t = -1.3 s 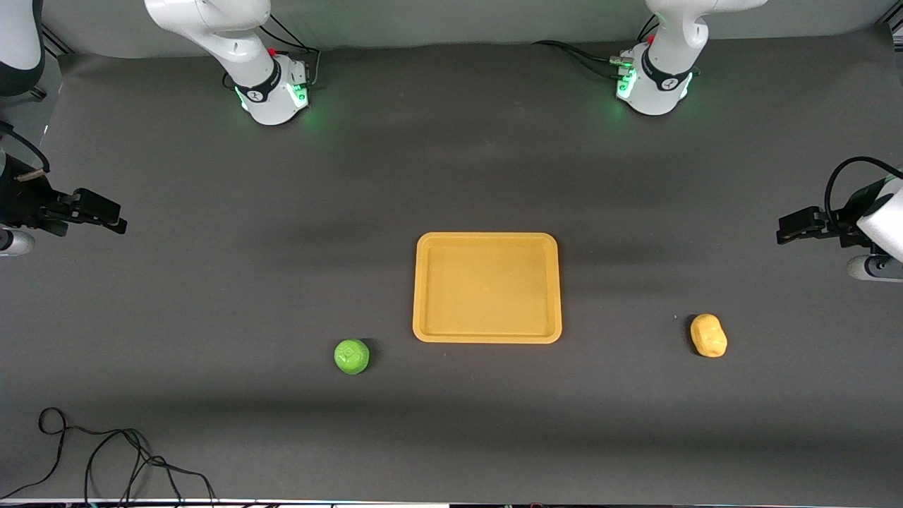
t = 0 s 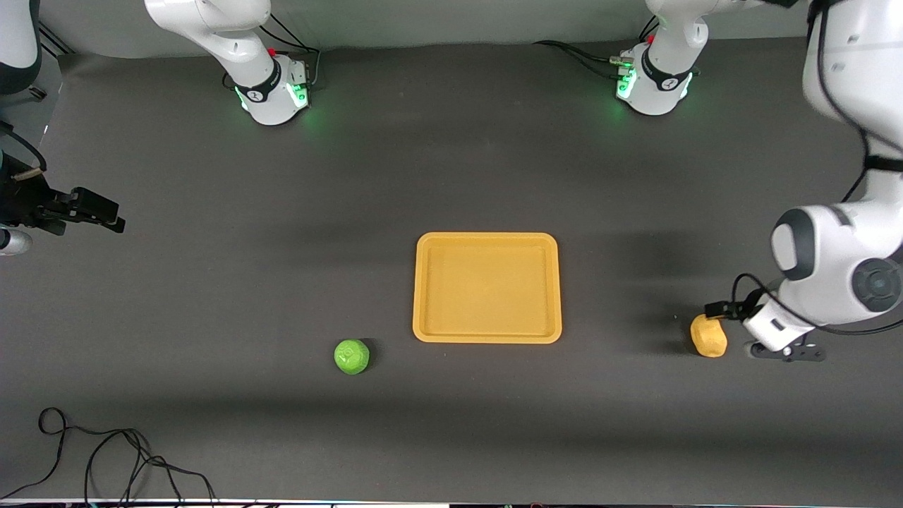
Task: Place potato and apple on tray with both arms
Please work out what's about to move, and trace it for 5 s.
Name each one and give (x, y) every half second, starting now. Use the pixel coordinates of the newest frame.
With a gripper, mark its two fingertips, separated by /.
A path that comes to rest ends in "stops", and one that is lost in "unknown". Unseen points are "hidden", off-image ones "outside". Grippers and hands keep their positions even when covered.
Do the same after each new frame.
yellow potato: (708, 334) (709, 336) (710, 337) hidden hidden hidden hidden (538, 295) stops
green apple: (351, 356) (351, 356) (351, 356) (351, 356) (351, 356) (351, 356) (351, 356) (351, 356) (351, 356) (349, 359) (322, 335)
robot's left gripper: (710, 315)/(752, 317) (692, 332)/(727, 334) (693, 332)/(717, 332) (593, 304)/(618, 305) (532, 282)/(555, 286) (526, 285)/(551, 289) (524, 286)/(556, 291) (585, 293)/(629, 295) (739, 262)/(798, 261) (780, 246)/(837, 250) (771, 241)/(826, 249)
robot's right gripper: (66, 230)/(121, 228) (65, 232)/(120, 230) (66, 232)/(121, 230) (68, 228)/(122, 227) (99, 240)/(151, 235) (234, 266)/(286, 264) (280, 307)/(329, 306) (315, 340)/(356, 340) (331, 357)/(368, 357) (337, 364)/(366, 364) (306, 346)/(341, 346)

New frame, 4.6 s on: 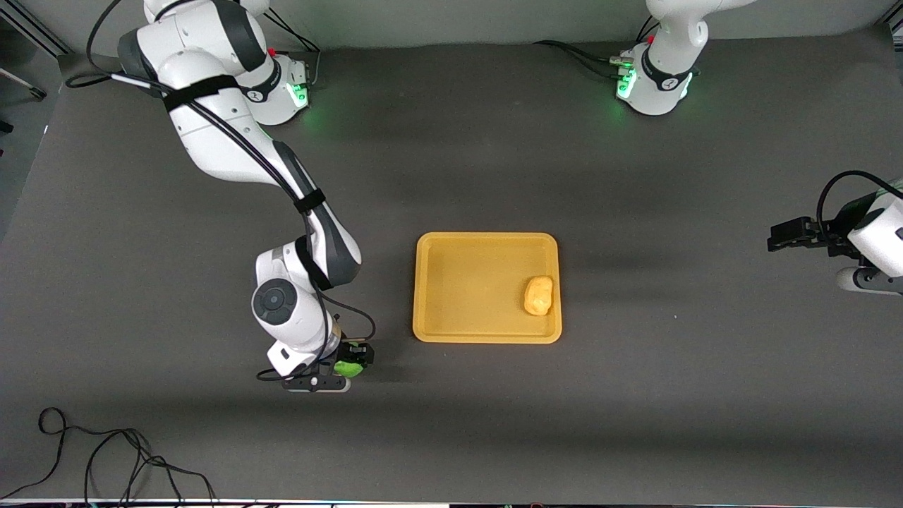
green apple: (348, 360) (312, 326) (397, 243) (452, 265) (484, 283) (481, 292) stops
robot's left gripper: (772, 246)/(828, 251) (771, 237)/(826, 247) (762, 229)/(817, 238) stops
robot's right gripper: (333, 364)/(363, 364) (296, 330)/(332, 329) (379, 253)/(417, 251) (465, 254)/(499, 255) (469, 290)/(499, 290) (467, 298)/(496, 298) (465, 299)/(503, 300) (428, 250)/(476, 256) (283, 223)/(338, 226) (133, 217)/(186, 217) (70, 218)/(123, 218)

